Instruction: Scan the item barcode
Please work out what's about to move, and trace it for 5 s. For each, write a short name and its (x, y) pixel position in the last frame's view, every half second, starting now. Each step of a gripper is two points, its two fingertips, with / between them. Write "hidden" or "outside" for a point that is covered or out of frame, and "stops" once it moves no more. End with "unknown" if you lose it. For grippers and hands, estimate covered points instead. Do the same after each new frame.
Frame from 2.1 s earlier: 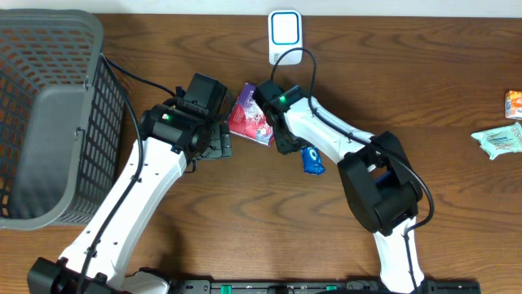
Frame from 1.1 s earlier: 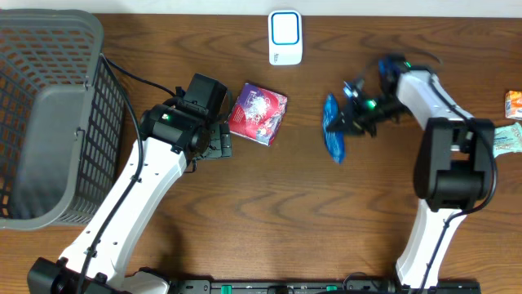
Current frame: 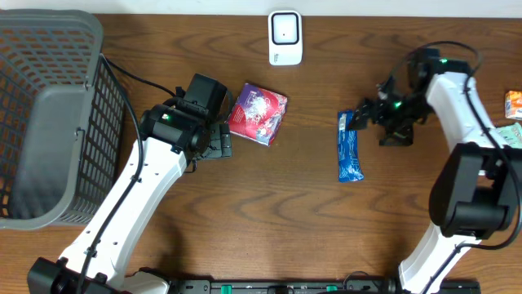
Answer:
blue Oreo pack: (349, 145) (349, 145) (349, 141) (349, 138) (344, 139) (341, 140) (341, 140) (328, 137) (314, 84) (300, 39) (279, 54)
robot's right gripper: (348, 129)/(379, 143) (343, 142)/(361, 150) (350, 147)/(350, 147) (368, 127)/(368, 127) (319, 141)/(352, 138) (340, 102)/(376, 104) (334, 135)/(354, 141) (328, 141)/(328, 141) (312, 64)/(312, 64) (277, 19)/(277, 19) (277, 46)/(277, 46)

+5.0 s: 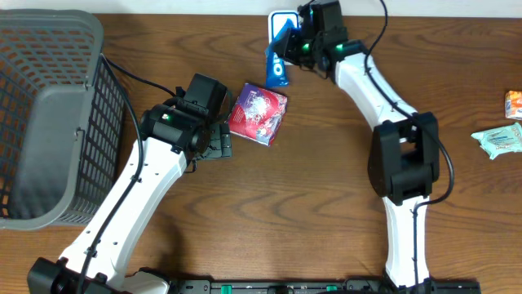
blue Oreo pack: (279, 54) (409, 68) (469, 111) (477, 121) stops
red and purple packet: (258, 114) (258, 114) (258, 114) (258, 114) (258, 114) (258, 114) (272, 94) (283, 82) (324, 62) (330, 109) (338, 133)
robot's right gripper: (277, 46)/(277, 46) (413, 51)/(413, 51) (453, 98)/(487, 119) (365, 79)/(391, 96) (264, 99)/(294, 110) (266, 120)/(274, 124) (283, 100)/(284, 102) (293, 91)/(293, 91) (339, 68)/(339, 68) (337, 121)/(337, 121) (353, 126)/(384, 145)

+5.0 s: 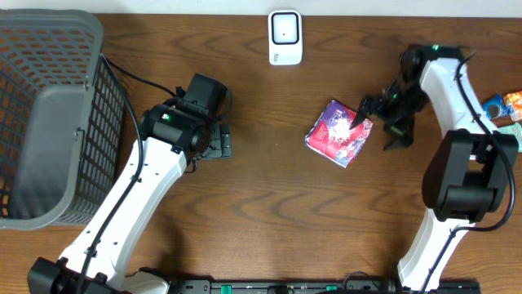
red and purple packet: (338, 133) (338, 133) (338, 133) (330, 121) (326, 115) (326, 135) (335, 132) (330, 124) (326, 123) (325, 123) (323, 118)
robot's right gripper: (353, 126)/(384, 145) (319, 110)/(355, 114) (309, 127)/(335, 134) (322, 137)/(322, 137) (325, 115)/(325, 115) (330, 144)/(330, 144) (334, 136)/(334, 136) (321, 119)/(332, 121) (299, 118)/(337, 122) (343, 108)/(375, 120) (335, 127)/(337, 128)

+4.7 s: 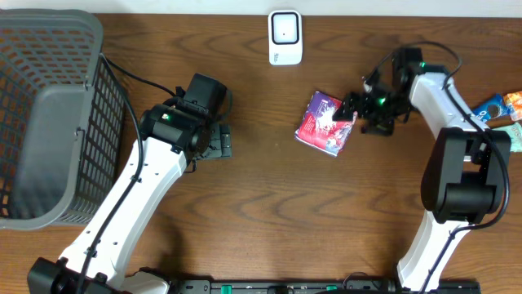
red and purple packet: (325, 123) (321, 114) (283, 38) (297, 29) (429, 67) (451, 96) stops
robot's right gripper: (333, 119)/(359, 131) (329, 116)/(329, 116) (290, 46)/(290, 46) (309, 40)/(309, 40) (440, 78)/(440, 79) (445, 83)/(465, 112) (460, 76)/(487, 108) (386, 168)/(418, 189) (392, 197)/(429, 221) (369, 173)/(409, 171) (361, 174)/(403, 161)

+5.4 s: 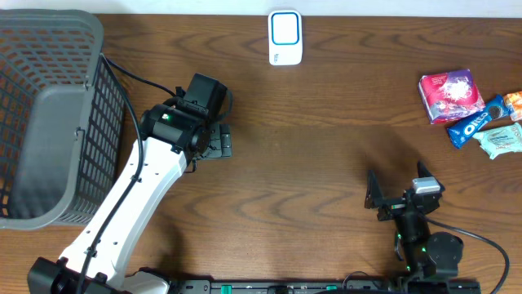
robot's left gripper: (173, 147)/(216, 143) (173, 146)/(216, 143) (173, 147)/(216, 143) (153, 140)/(197, 136) (170, 139)/(212, 133) (163, 166)/(203, 165) (156, 169)/(195, 169) (135, 168)/(175, 162) (139, 168)/(181, 166) stops

